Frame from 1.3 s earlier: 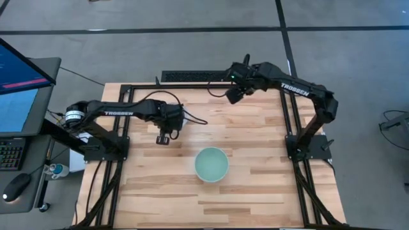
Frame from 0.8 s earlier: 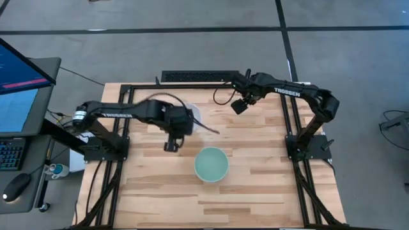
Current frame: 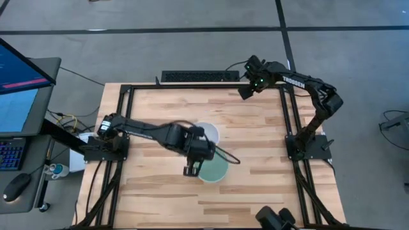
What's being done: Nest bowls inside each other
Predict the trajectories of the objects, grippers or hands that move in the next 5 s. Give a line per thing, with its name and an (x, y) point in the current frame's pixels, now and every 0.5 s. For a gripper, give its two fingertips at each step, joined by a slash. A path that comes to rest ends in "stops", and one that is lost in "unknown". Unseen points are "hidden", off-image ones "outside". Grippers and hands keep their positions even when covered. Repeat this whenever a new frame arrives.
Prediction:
white bowl: (203, 138) (207, 156) (210, 160) (210, 161) stops
robot's left gripper: (201, 155)/(201, 155) (204, 175)/(204, 175) (208, 178)/(208, 178) (207, 178)/(207, 179) (209, 168)/(209, 178) (199, 140)/(200, 149) (188, 117)/(189, 124) (190, 107)/(191, 110) (174, 98)/(174, 98) (128, 91)/(128, 91) (138, 93)/(138, 93)
robot's right gripper: (246, 95)/(254, 91) (247, 96)/(255, 92) (249, 98)/(256, 94) (249, 99)/(256, 95) (248, 102)/(255, 98) (243, 103)/(247, 96) (298, 102)/(298, 92) (281, 117)/(275, 107) (287, 114)/(279, 105) (293, 112)/(286, 102) (278, 111)/(273, 103)

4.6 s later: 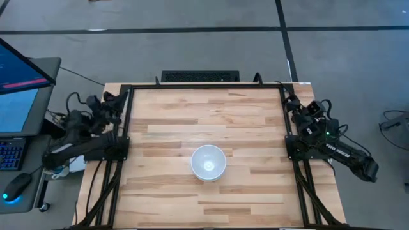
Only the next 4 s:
robot's left gripper: (127, 91)/(127, 91) (141, 96)/(141, 96) (147, 105)/(147, 105) (147, 107)/(147, 107) (158, 117)/(158, 117) stops
robot's right gripper: (293, 112)/(286, 102) (281, 114)/(275, 104) (278, 125)/(272, 114) (272, 148)/(264, 138) (261, 155)/(255, 147) stops

